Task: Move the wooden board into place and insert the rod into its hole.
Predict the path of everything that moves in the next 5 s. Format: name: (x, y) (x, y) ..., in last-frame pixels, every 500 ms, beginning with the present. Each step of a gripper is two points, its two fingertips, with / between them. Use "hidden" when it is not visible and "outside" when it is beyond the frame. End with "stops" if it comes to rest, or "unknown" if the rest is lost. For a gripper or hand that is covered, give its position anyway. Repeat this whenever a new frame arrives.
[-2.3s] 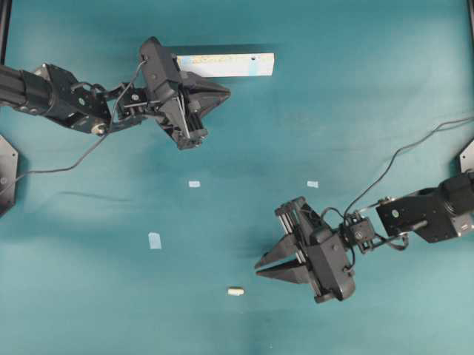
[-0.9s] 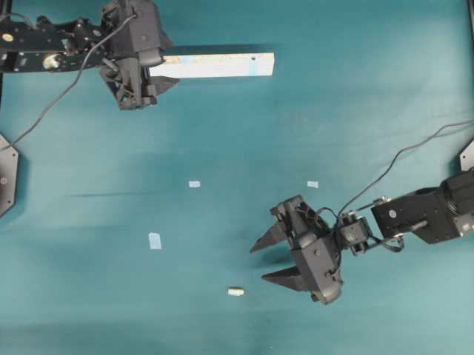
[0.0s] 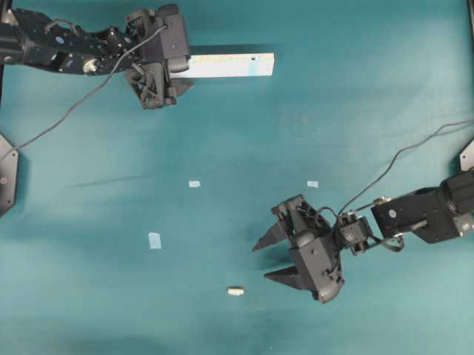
white wooden board with hole: (212, 65) (213, 65) (214, 65) (215, 65) (236, 105) (257, 146) (264, 174) (264, 182) (263, 186) stops
robot's left gripper: (180, 43)/(189, 86) (186, 45)/(194, 83) (185, 63)/(189, 75) (191, 63)/(194, 76) (213, 92)/(216, 105) (235, 141)/(237, 154) (241, 174)/(243, 188) (237, 178)/(239, 191) (239, 179)/(239, 193) (234, 176)/(234, 197) (229, 164)/(232, 204)

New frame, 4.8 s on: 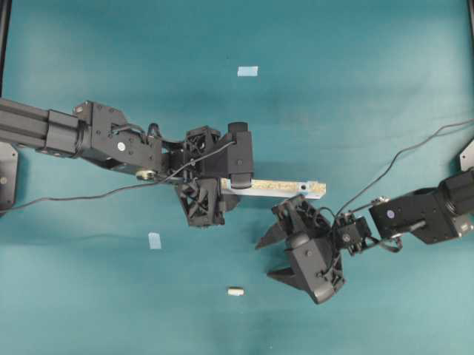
robot's left gripper: (231, 167)/(234, 203) (223, 162)/(227, 202) (223, 161)/(226, 202) (223, 162)/(225, 202) (222, 162)/(225, 202) (223, 164)/(225, 204) (222, 164)/(225, 204) stops
robot's right gripper: (271, 284)/(255, 250) (257, 284)/(248, 248) (242, 296)/(241, 258) (219, 298)/(223, 262) (218, 303)/(221, 269) (219, 303)/(222, 278) (220, 304)/(222, 281) (219, 302)/(221, 280) (219, 296)/(220, 289) (219, 295)/(220, 289) (210, 282)/(210, 276)

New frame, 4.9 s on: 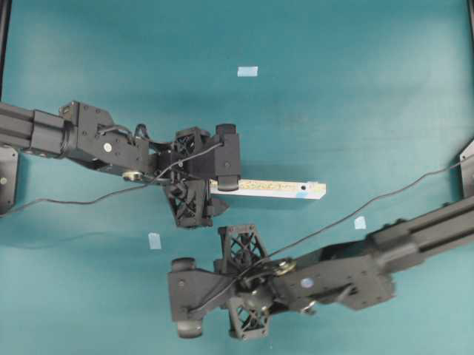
small wooden rod: hidden hidden (242, 222) (275, 194) (300, 163) (312, 150) (319, 149) (321, 149) (315, 153) (311, 161) (301, 172)
robot's left gripper: (222, 167)/(225, 208) (223, 169)/(225, 209) (222, 169)/(224, 209) (223, 169)/(225, 209) (229, 167)/(231, 207) (229, 176)/(230, 193) (231, 178)/(231, 193) (237, 177)/(239, 191) stops
robot's right gripper: (211, 283)/(211, 276) (225, 251)/(225, 244) (237, 227)/(237, 219) (276, 199)/(275, 192) (302, 166)/(302, 159) (317, 153)/(316, 147) (323, 153)/(322, 146) (328, 153)/(327, 147) (320, 157)/(319, 150) (318, 164)/(317, 158) (305, 177)/(304, 171)

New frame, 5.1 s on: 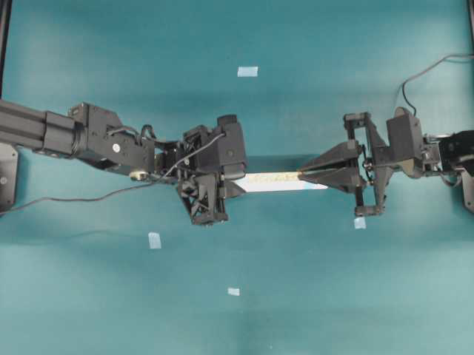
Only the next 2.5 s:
small wooden rod: (300, 174) (302, 174) (303, 173) (305, 173) (307, 173) (310, 174)
robot's right gripper: (304, 178)/(303, 172) (309, 177)/(308, 171) (309, 177)/(308, 171) (309, 177)/(308, 171) (314, 178)/(314, 172) (316, 181)/(315, 175)

